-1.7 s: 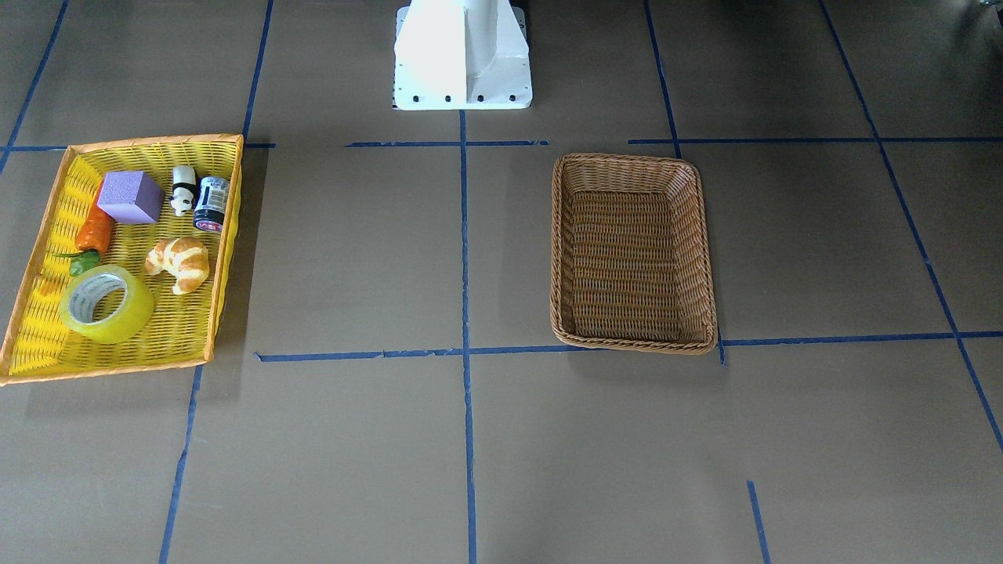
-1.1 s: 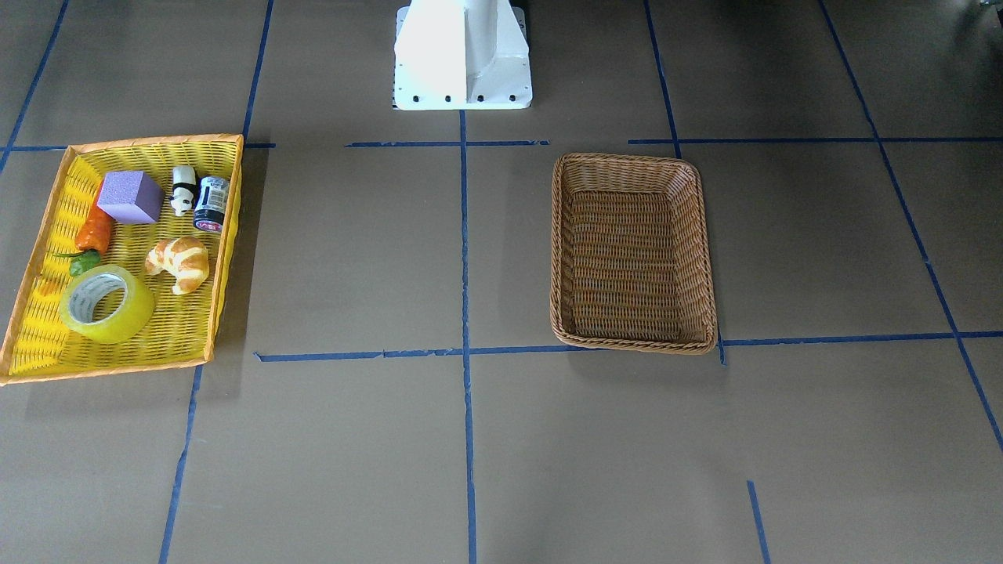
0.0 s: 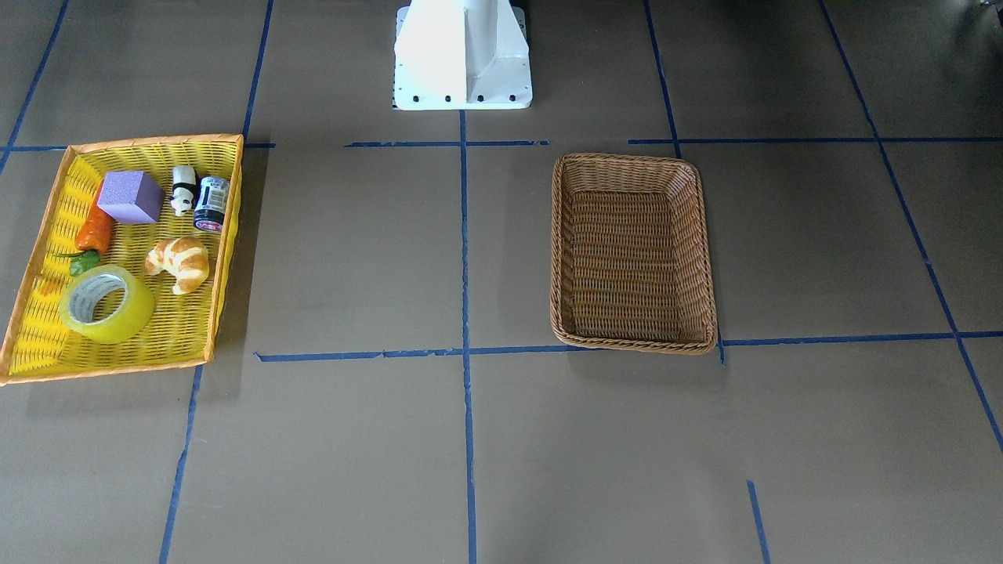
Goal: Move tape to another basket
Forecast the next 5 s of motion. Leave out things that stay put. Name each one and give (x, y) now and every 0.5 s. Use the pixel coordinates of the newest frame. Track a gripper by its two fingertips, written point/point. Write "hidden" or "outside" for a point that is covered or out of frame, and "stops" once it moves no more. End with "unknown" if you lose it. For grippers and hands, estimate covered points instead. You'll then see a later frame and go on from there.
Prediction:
yellow tape roll: (108, 304) (108, 304) (108, 304) (108, 304) (108, 304) (108, 304) (109, 304) (123, 295) (177, 258) (230, 220) (284, 179)
robot's left gripper: outside outside outside outside outside outside outside outside outside/(999, 163) (982, 174)/(944, 158) (855, 167)/(820, 142)
robot's right gripper: outside outside outside (59, 256)/outside (86, 283)/(30, 309) (95, 297)/(45, 322) (92, 308)/(63, 323) (86, 311)/(74, 317) (114, 276)/(102, 281) (217, 219)/(208, 224) (295, 161)/(288, 169)

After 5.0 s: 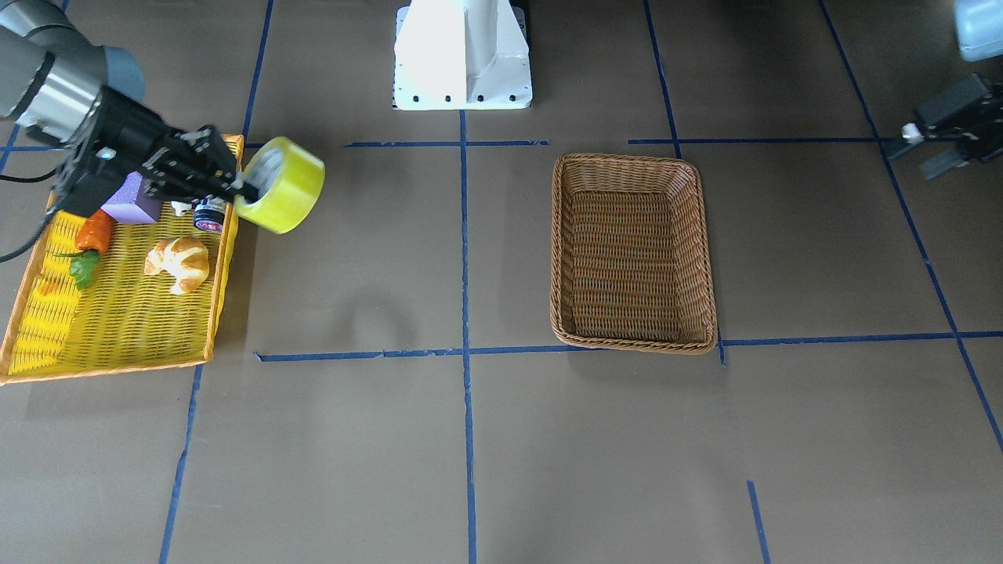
yellow tape roll: (281, 185) (338, 105) (381, 41) (395, 22) (412, 8) (423, 4) (432, 3) (440, 2) (446, 2) (450, 2) (454, 2)
robot's left gripper: (865, 168)/(830, 144) (710, 138)/(679, 104) (579, 50)/outside outside outside outside outside outside outside outside outside
robot's right gripper: (292, 165)/(285, 172) (330, 114)/(326, 122) (377, 47)/(376, 57) (394, 18)/(395, 29) (407, 4)/(408, 15) outside/(417, 5) outside/(427, 1) outside outside outside outside/(443, 12)

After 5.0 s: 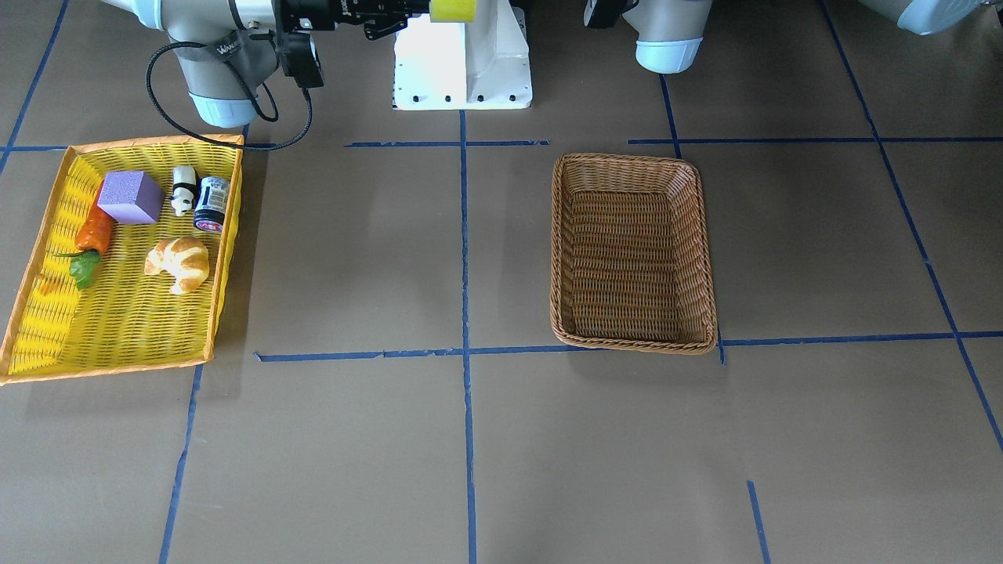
yellow tape roll: (453, 2) (467, 8) (481, 14) (519, 84) (572, 170) (596, 198) (620, 225) (633, 240) stops
robot's left gripper: outside outside outside (483, 89)/(483, 89) (545, 171)/(545, 171) (582, 219)/(581, 219) (605, 247)/(605, 248) (606, 251)/(606, 251) (607, 251)/(605, 252) (641, 249)/(602, 260) (777, 251)/(721, 253)
robot's right gripper: outside/(443, 9) outside/(419, 37) (368, 24)/(364, 71) (280, 112)/(265, 152) (201, 183)/(174, 210) (133, 202)/(97, 225) (116, 203)/(77, 225) (120, 205)/(81, 227) (124, 207)/(85, 228) (124, 207)/(84, 228) (71, 212)/(21, 234)

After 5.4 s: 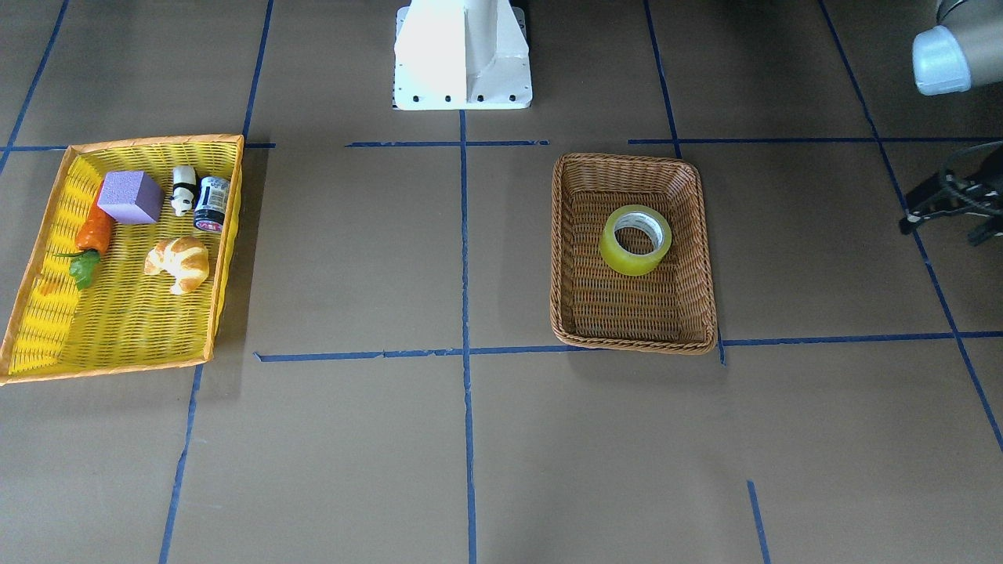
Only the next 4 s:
robot's left gripper: (963, 245)/(899, 235) outside outside outside outside outside stops

